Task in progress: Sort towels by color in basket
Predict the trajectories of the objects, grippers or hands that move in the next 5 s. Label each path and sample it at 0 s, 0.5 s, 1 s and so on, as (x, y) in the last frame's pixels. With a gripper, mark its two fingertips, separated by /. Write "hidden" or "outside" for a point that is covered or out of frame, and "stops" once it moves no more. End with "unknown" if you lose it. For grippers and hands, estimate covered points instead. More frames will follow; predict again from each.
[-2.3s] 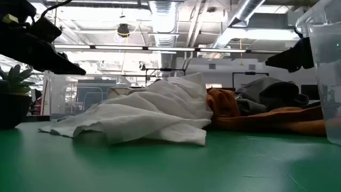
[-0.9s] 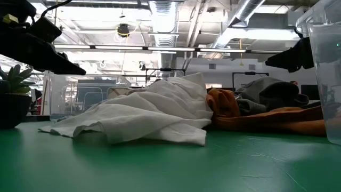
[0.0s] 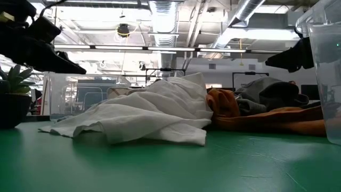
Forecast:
beige checkered towel: (128, 100) (128, 100) (128, 100) (128, 100) (128, 100) (128, 100) (128, 100) (128, 100) (128, 98) (132, 60) (115, 40)
large white towel: (141, 115) (141, 115) (141, 115) (141, 115) (141, 115) (141, 115) (141, 115) (141, 115) (141, 115) (136, 109) (129, 111)
robot's left gripper: (85, 73)/(79, 73) (91, 52)/(88, 45) (92, 48)/(89, 34) (91, 49)/(89, 34) (91, 50)/(90, 34) (91, 32)/(89, 18) (119, 49)/(117, 46) (134, 77)/(129, 80) (133, 89)/(131, 91) (140, 13)/(140, 13) outside
robot's right gripper: (266, 61)/(264, 64) (266, 61)/(264, 64) (265, 58)/(264, 64) (263, 56)/(263, 62) (263, 56)/(262, 61) (261, 59)/(260, 64) (252, 50)/(251, 55) (252, 50)/(248, 57) (249, 45)/(245, 53) (245, 46)/(242, 53) (244, 42)/(241, 50)

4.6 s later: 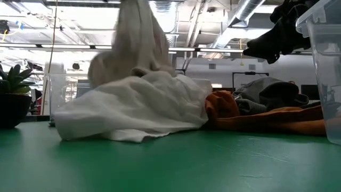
beige checkered towel: (133, 51) (110, 37) (104, 34) (107, 37) (111, 40) (106, 45) (95, 51) (83, 57) (94, 62) (107, 67) (102, 71)
small white towel: (166, 92) (162, 98) (161, 100) stops
large white towel: (134, 108) (128, 112) (126, 114) stops
robot's left gripper: outside outside outside outside outside outside outside outside (116, 13)/(116, 13) (117, 18)/(118, 18) (113, 26)/(113, 26)
robot's right gripper: (245, 45)/(242, 52) (244, 41)/(241, 50) (243, 42)/(240, 50) (235, 53)/(233, 59) (236, 48)/(234, 55) (237, 46)/(234, 54) (236, 43)/(233, 51) (235, 38)/(233, 47) (235, 38)/(233, 47) (236, 42)/(233, 50) (236, 42)/(233, 50)

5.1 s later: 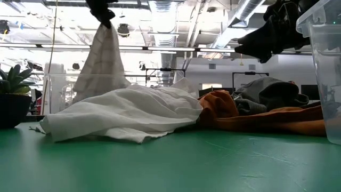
beige checkered towel: (101, 72) (96, 79) (97, 86) (97, 88) (97, 88) (96, 90) (94, 96) stops
robot's left gripper: (108, 30)/(108, 30) (103, 44)/(103, 44) (99, 70)/(99, 70) (98, 80)/(100, 80) (111, 45)/(115, 44) (109, 76)/(114, 74) (104, 86)/(107, 85) (118, 54)/(120, 53) (143, 74)/(140, 74) (132, 103)/(127, 106) (130, 104)/(130, 104)
robot's right gripper: (236, 42)/(233, 50) (235, 16)/(232, 27) (229, 17)/(229, 27) (229, 18)/(229, 28) (228, 21)/(229, 31) (228, 22)/(229, 32) (228, 24)/(228, 34) stops

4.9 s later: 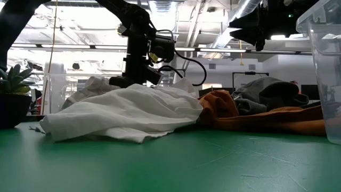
beige checkered towel: (94, 97) (94, 97) (94, 97) (94, 97) (94, 97) (93, 99) (93, 100) (93, 100) (92, 100) (91, 101) (88, 103)
small white towel: (161, 100) (155, 84) (134, 30) (107, 50) (103, 66) (103, 79) (103, 83) (102, 84) (101, 84) (97, 85) (92, 88)
robot's left gripper: (130, 105)/(130, 105) (149, 56)/(149, 56) outside (99, 20)/(99, 20) (99, 46)/(99, 46) (93, 72)/(93, 72) (100, 80)/(100, 80) (94, 92)/(95, 92) (102, 70)/(107, 69) (111, 58)/(116, 56) (86, 95)/(93, 94)
robot's right gripper: (228, 25)/(228, 34) (228, 26)/(228, 35) (229, 21)/(228, 31) (229, 19)/(228, 29) (229, 19)/(228, 29) (229, 21)/(228, 30) (229, 20)/(228, 30) (229, 19)/(228, 29) (229, 19)/(228, 29) (229, 19)/(228, 29) (229, 16)/(228, 26)

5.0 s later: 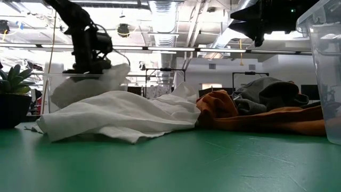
large white towel: (121, 116) (121, 116) (121, 116) (121, 116) (121, 116) (121, 116) (121, 117) (120, 117) (118, 116) (117, 117) (115, 119)
robot's left gripper: (86, 95)/(93, 94) (96, 76)/(102, 74) (107, 82)/(112, 81) (104, 95)/(109, 94) (124, 59)/(126, 57) (144, 64)/(142, 60) (138, 97)/(133, 97) (132, 99)/(130, 99) (143, 72)/(143, 72) (145, 84)/(140, 80) (142, 113)/(132, 118)
robot's right gripper: (229, 16)/(228, 26) (229, 15)/(229, 25) (229, 15)/(229, 26) (229, 15)/(229, 25) (229, 15)/(229, 25) (232, 21)/(232, 30) (240, 20)/(239, 29) (240, 19)/(239, 29) (240, 19)/(239, 29) (236, 21)/(236, 31) (237, 18)/(236, 28)

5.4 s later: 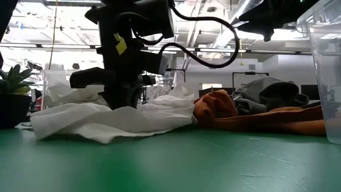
large white towel: (114, 120) (134, 85) (127, 46) (108, 34) (96, 39) (86, 53) (90, 70) (93, 82) (92, 82) (92, 83) (94, 85)
robot's left gripper: (129, 123)/(128, 124) (151, 49)/(151, 49) outside outside outside (93, 11)/(93, 11) (105, 60)/(105, 60) (98, 91)/(98, 91) (103, 81)/(103, 81) (96, 77)/(96, 77) (106, 82)/(106, 82)

